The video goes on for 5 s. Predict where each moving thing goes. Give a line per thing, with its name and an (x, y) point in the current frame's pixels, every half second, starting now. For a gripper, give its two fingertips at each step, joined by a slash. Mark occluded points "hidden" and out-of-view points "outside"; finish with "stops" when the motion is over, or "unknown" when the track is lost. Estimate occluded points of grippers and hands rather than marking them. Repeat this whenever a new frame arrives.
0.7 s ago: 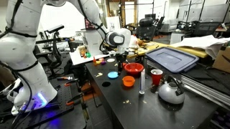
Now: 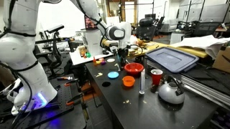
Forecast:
small orange bowl: (129, 81) (129, 81) (129, 81) (129, 81) (129, 82) (130, 81) (131, 76) (132, 75) (135, 76) (135, 80) (136, 80)
gripper: (122, 71)/(122, 70) (124, 74)/(122, 73) (125, 77)/(121, 74) (129, 78)/(123, 75) (130, 83)/(126, 80) (128, 81)/(127, 80) (129, 76)/(129, 76) (131, 74)/(130, 74) (133, 76)/(133, 76) (134, 79)/(134, 79) (134, 79)/(133, 78)

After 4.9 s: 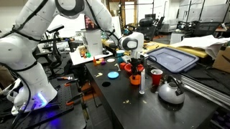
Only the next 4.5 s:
gripper: (134, 79)/(134, 79) (135, 79)/(133, 77) (136, 79)/(132, 75) (137, 79)/(133, 74) (136, 74)/(133, 70) (131, 67)/(128, 64) (122, 59)/(118, 56) (115, 52)/(111, 50) (111, 48)/(107, 47) (111, 47)/(107, 46)

